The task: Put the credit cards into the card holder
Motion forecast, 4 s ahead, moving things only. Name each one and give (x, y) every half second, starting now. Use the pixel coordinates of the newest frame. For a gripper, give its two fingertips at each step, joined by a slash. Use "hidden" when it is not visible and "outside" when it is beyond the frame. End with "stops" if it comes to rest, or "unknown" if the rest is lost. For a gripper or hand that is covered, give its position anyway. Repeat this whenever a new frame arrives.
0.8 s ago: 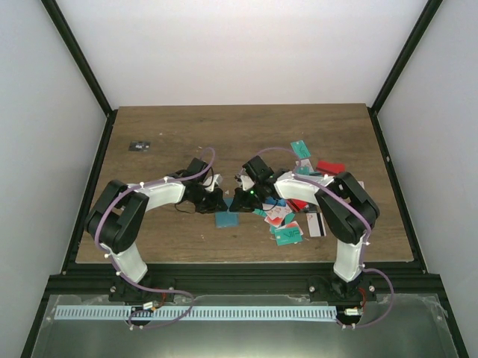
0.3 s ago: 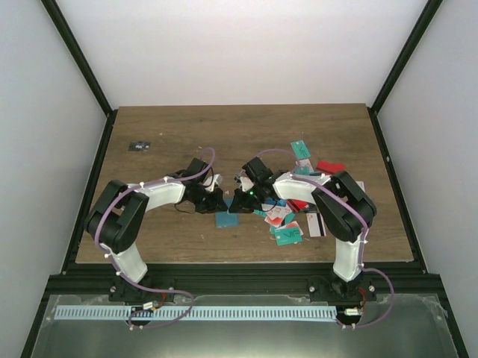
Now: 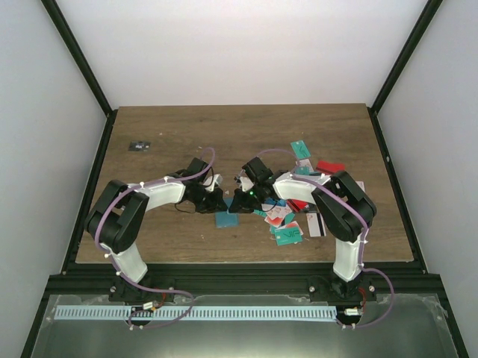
robot's left gripper: (226, 209)/(227, 209) (226, 209)/(226, 209) (226, 209)/(226, 209) (223, 203)/(223, 203) (216, 207)/(217, 207) (217, 208)/(217, 208) (217, 208)/(217, 208) (218, 207)/(218, 207) (216, 201)/(218, 201)
robot's right gripper: (230, 211)/(231, 211) (230, 211)/(231, 212) (230, 211)/(231, 212) (226, 210)/(228, 210) (226, 209)/(228, 210) (226, 211)/(227, 211) (225, 209)/(227, 209) (218, 197)/(229, 198) (225, 172)/(250, 173)

